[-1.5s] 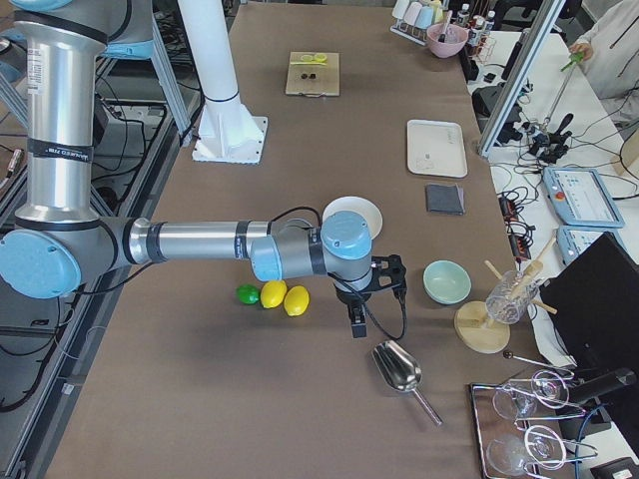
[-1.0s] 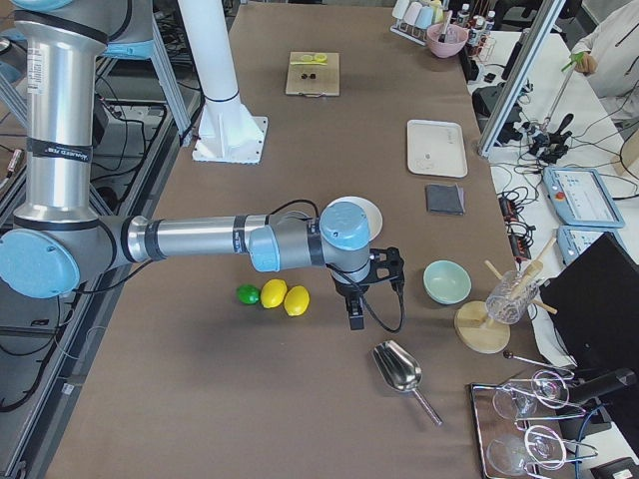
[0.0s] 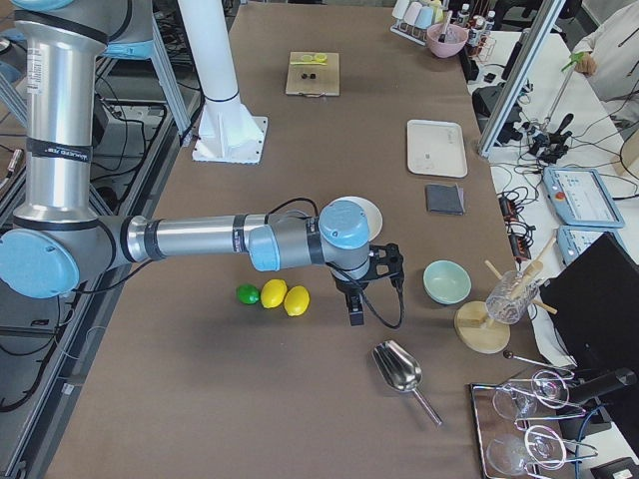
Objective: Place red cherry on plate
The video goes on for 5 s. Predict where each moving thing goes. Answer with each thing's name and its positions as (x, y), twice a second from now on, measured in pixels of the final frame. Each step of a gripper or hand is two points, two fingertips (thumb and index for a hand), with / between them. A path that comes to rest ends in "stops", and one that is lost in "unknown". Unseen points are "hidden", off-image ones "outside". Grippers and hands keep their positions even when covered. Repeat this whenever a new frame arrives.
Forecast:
round white plate: (352, 220) (352, 220) (352, 220) (352, 220) (352, 220) (352, 220) (352, 220) (352, 220) (352, 220) (352, 213) (352, 186)
robot's left gripper: outside outside outside outside outside outside outside outside outside outside (351, 4)/(350, 9)
robot's right gripper: (352, 284)/(357, 318) (352, 284)/(357, 319) (352, 283)/(357, 317) (349, 283)/(354, 318) (345, 284)/(352, 318) (335, 273)/(342, 307) (346, 249)/(349, 278) (356, 235)/(359, 258) (353, 235)/(355, 254) (354, 239)/(355, 246) (358, 219)/(358, 220)

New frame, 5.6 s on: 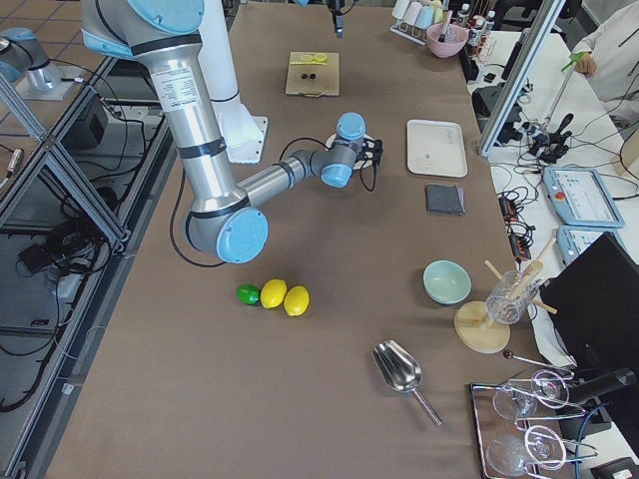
round white plate: (351, 153) (345, 147) (339, 141) stops
dark red cherry: (305, 76) (305, 76) (305, 76) (305, 76) (305, 76) (307, 80) (311, 89) (322, 112) (330, 129) (331, 136) (332, 140)
dark red cherry: (313, 76) (313, 76) (313, 76) (313, 76) (313, 76) (316, 79) (320, 88) (331, 110) (339, 127) (339, 132) (339, 136)
robot's left gripper: (336, 34)/(339, 38) (319, 59)/(322, 65) (312, 68)/(315, 74) (310, 74)/(311, 79) (311, 77)/(311, 79) (312, 75)/(312, 77) (318, 89)/(319, 90) (332, 116)/(333, 117) (337, 128)/(339, 130) (341, 112)/(346, 118) (360, 65)/(361, 74)
robot's right gripper: (349, 169)/(349, 170) (336, 154)/(336, 155) (332, 155)/(332, 156) (338, 146)/(336, 158) (342, 138)/(337, 160) (345, 140)/(341, 162) (353, 165)/(351, 189) (355, 202)/(354, 228) (348, 231)/(348, 258) (348, 239)/(348, 267) (353, 247)/(355, 277)

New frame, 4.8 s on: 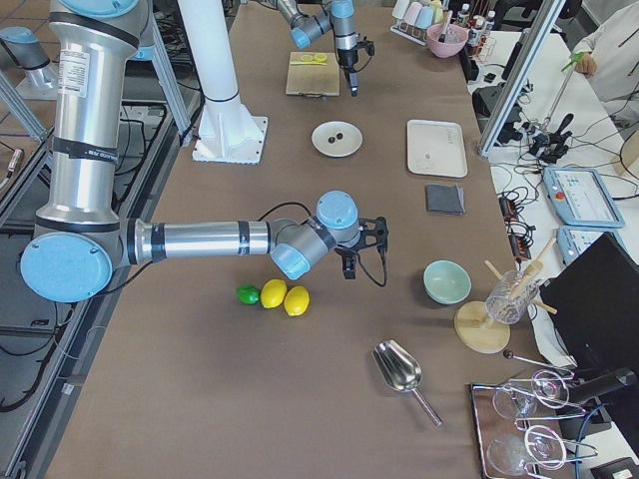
human hand: (582, 60)/(577, 68) (582, 60)/(577, 68) (582, 60)/(577, 68) (582, 60)/(577, 68) (582, 60)/(577, 68) (582, 60)/(577, 68) (582, 60)/(577, 68) (582, 60)/(577, 68) (599, 41)/(598, 44) (618, 20)/(622, 17) (629, 8)/(636, 2)
robot's left gripper: (351, 87)/(355, 95) (370, 32)/(366, 41) outside/(364, 1) outside outside outside stops
robot's right gripper: (351, 242)/(352, 271) (355, 257)/(359, 288) (357, 267)/(362, 299) (358, 265)/(364, 297) stops

